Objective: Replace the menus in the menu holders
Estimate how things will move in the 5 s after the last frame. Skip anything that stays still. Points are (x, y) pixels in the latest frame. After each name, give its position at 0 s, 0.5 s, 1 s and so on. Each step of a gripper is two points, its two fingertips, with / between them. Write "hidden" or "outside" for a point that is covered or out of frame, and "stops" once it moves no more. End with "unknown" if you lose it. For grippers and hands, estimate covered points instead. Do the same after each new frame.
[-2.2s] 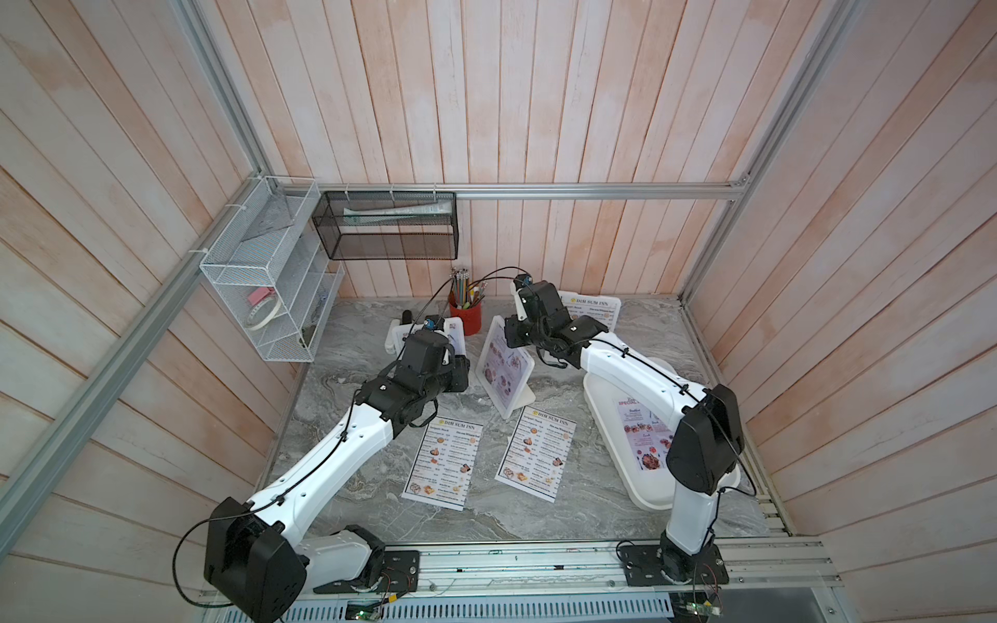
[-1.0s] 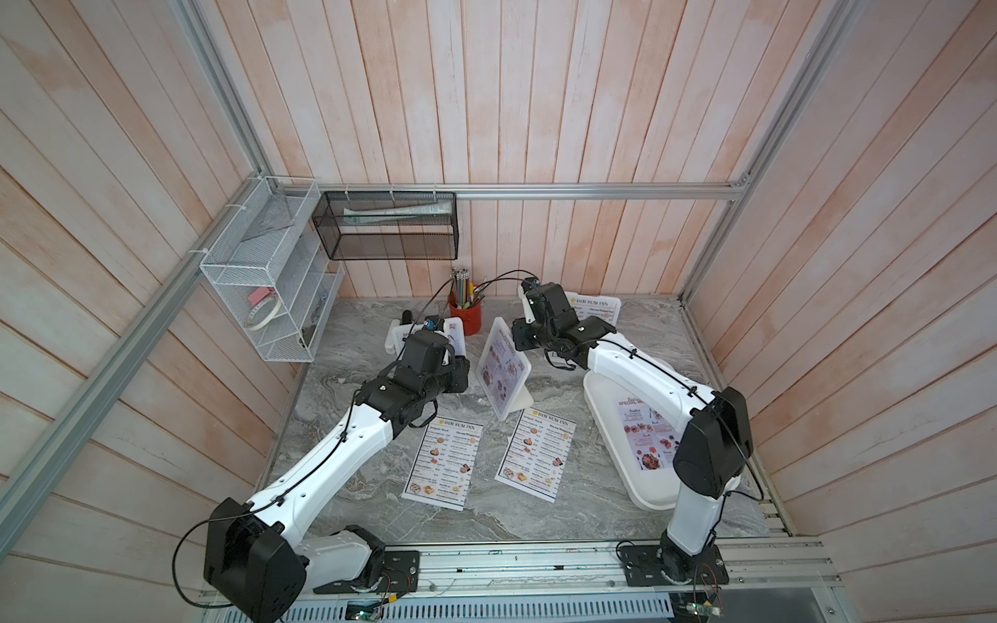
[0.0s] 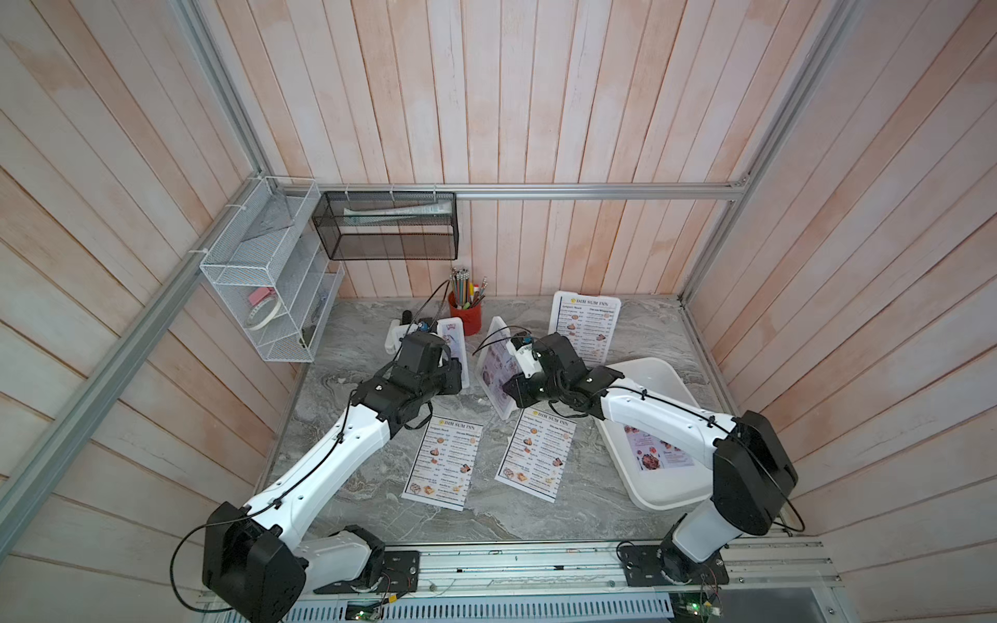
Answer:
menu holder with pink menu: (502, 368) (508, 357) (511, 354) (513, 352) (511, 346) (506, 341) (500, 336) stops
robot's left gripper: (440, 368)/(460, 367) (438, 369)/(459, 368) (439, 369)/(459, 368) (434, 369)/(455, 367) (431, 370)/(451, 368) (431, 370)/(451, 368) (430, 370)/(451, 368) (429, 370)/(450, 368) (429, 370)/(450, 368) (432, 370)/(453, 369) (459, 384)/(481, 384)
robot's right gripper: (503, 387)/(507, 386) (521, 363)/(527, 361) (515, 355)/(530, 351) (506, 361)/(528, 358) (502, 353)/(522, 352) (489, 350)/(509, 351) (480, 347)/(498, 348) (474, 343)/(486, 345) (469, 338)/(482, 340) (494, 327)/(513, 323) (602, 324)/(625, 328)

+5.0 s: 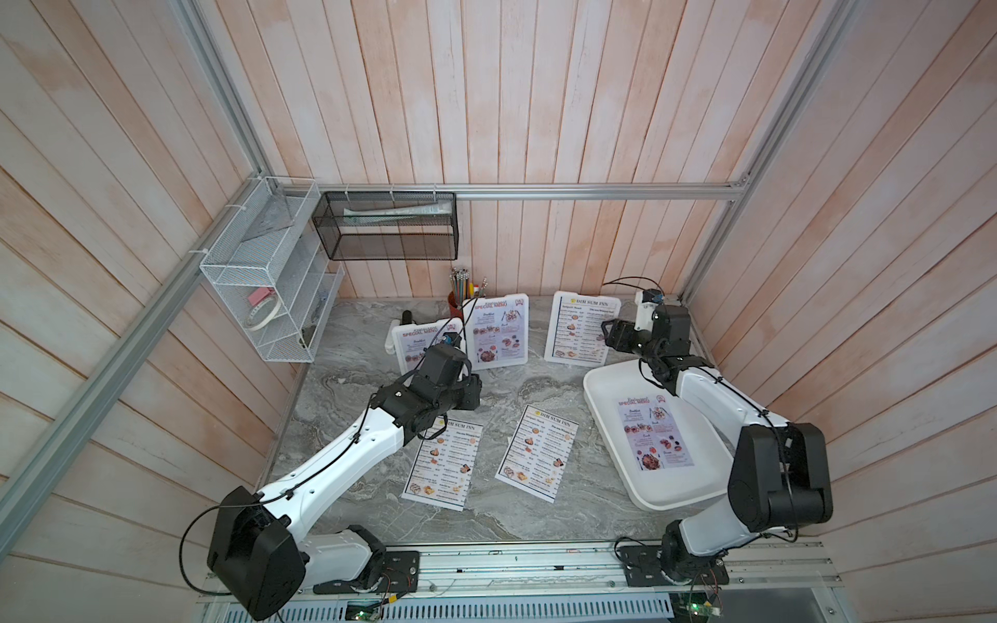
translucent white menu holder: (583, 329) (583, 329) (580, 329) (575, 331) (566, 333) (561, 335) stops
white menu sheet: (583, 329) (583, 329) (580, 329) (575, 331) (566, 333) stops
robot's right gripper: (602, 324)/(625, 328) (602, 325)/(622, 328) (594, 328)/(611, 328) (592, 330)/(611, 330) (576, 334)/(594, 331) (568, 335)/(585, 333) (572, 326)/(582, 326) (570, 329)/(577, 328) (575, 332)/(580, 331) (579, 304)/(589, 303) (572, 301)/(577, 301)

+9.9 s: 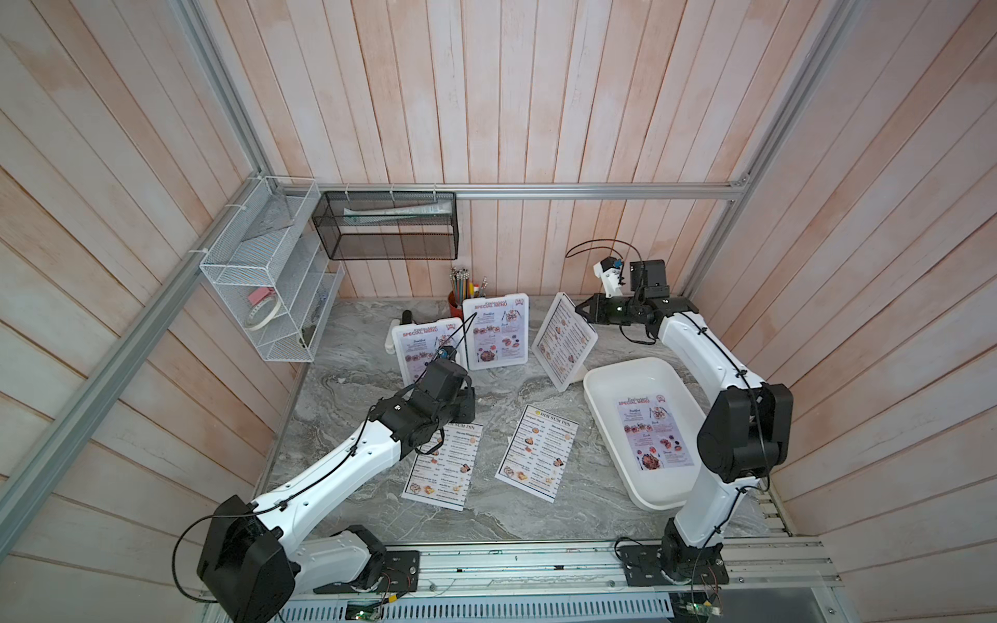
white menu sheet: (564, 341) (567, 335) (580, 299) (545, 322) (496, 374) (481, 439) (494, 460) stops
robot's left gripper: (452, 397)/(474, 397) (452, 396)/(474, 397) (450, 392)/(472, 393) (454, 357)/(476, 356) (406, 361)/(429, 357) (400, 376)/(423, 372) (399, 380)/(422, 375) (464, 398)/(489, 401) (527, 434)/(551, 443) (544, 435)/(567, 443) (570, 431)/(592, 441)
robot's right gripper: (576, 309)/(576, 309) (578, 302)/(578, 302) (589, 264)/(589, 264) (547, 252)/(547, 252) (466, 368)/(466, 368) (494, 398)/(494, 398) (498, 405)/(504, 401) (540, 385)/(559, 383) (644, 398)/(667, 416) (664, 408)/(687, 428) (651, 412)/(673, 431)

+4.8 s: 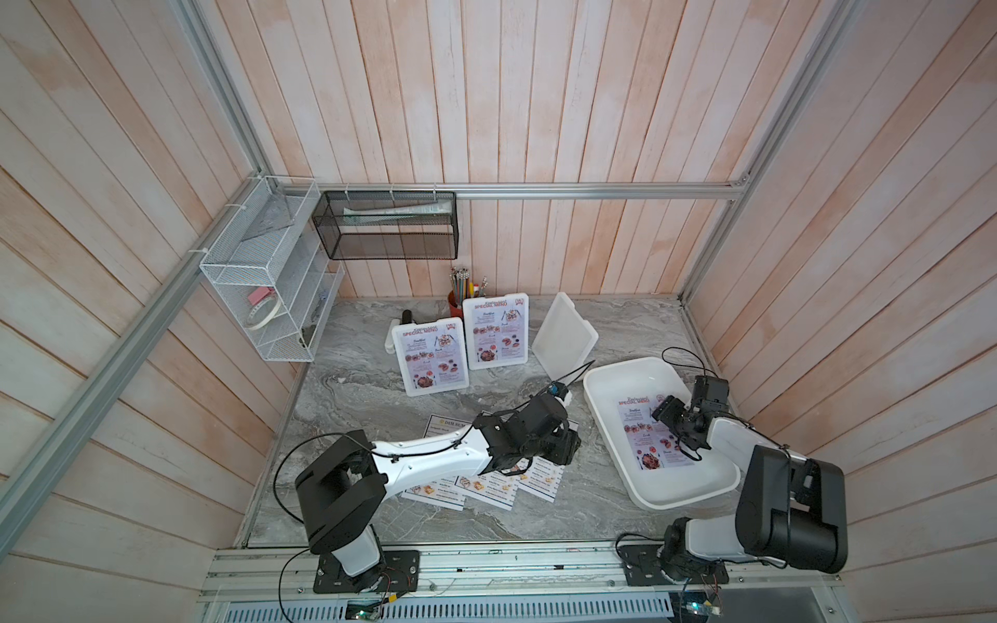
pink special menu sheet: (654, 433) (644, 433) (634, 433) (627, 430) (624, 435) (622, 436) (620, 436) (620, 436) (621, 436) (620, 436) (616, 430)
robot's left gripper: (556, 434)/(579, 443) (583, 438)/(606, 447) (596, 437)/(620, 445) (599, 434)/(623, 441) (601, 432)/(621, 438) (598, 425)/(613, 428) (601, 424)/(608, 425) (601, 423)/(609, 425) (603, 420)/(611, 421) stops
robot's right gripper: (658, 412)/(681, 432) (641, 411)/(661, 429) (634, 412)/(654, 429) (625, 414)/(644, 430) (619, 417)/(637, 434) (618, 417)/(635, 434) (618, 417)/(635, 434) (618, 418)/(635, 435) (618, 419)/(635, 436) (618, 419)/(635, 435) (626, 394)/(645, 410)

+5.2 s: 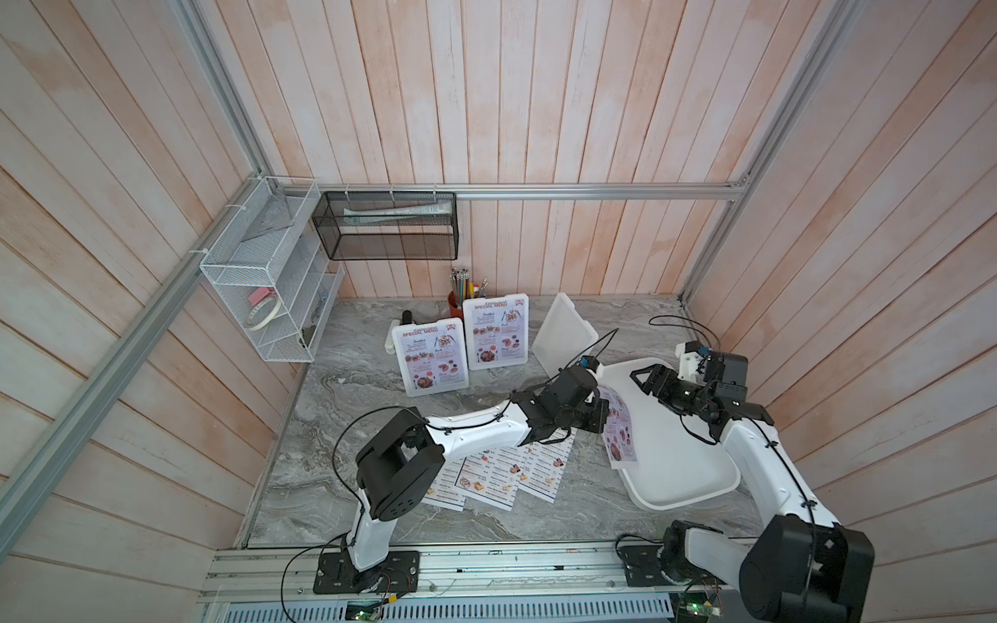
pink special menu sheet: (614, 427) (576, 393) (543, 364) (542, 363) (543, 369) (543, 371) (543, 367) (546, 366) (548, 363) (551, 366) (572, 322)
robot's left gripper: (608, 411)/(608, 411) (552, 356)/(552, 356) (531, 368)/(531, 368) (530, 368)/(530, 368) (519, 365)/(519, 365) (523, 367)/(523, 367) (525, 371)/(525, 371) (523, 367)/(523, 368) (522, 360)/(522, 360) (521, 357)/(523, 359) (478, 341)/(503, 346)
robot's right gripper: (632, 374)/(651, 388) (603, 364)/(611, 360) (560, 368)/(562, 356) (558, 367)/(554, 352) (564, 371)/(560, 358) (560, 366)/(560, 357) (559, 364)/(558, 354) (557, 368)/(554, 359) (556, 362)/(556, 360) (557, 358)/(557, 358) (573, 322)/(573, 322)

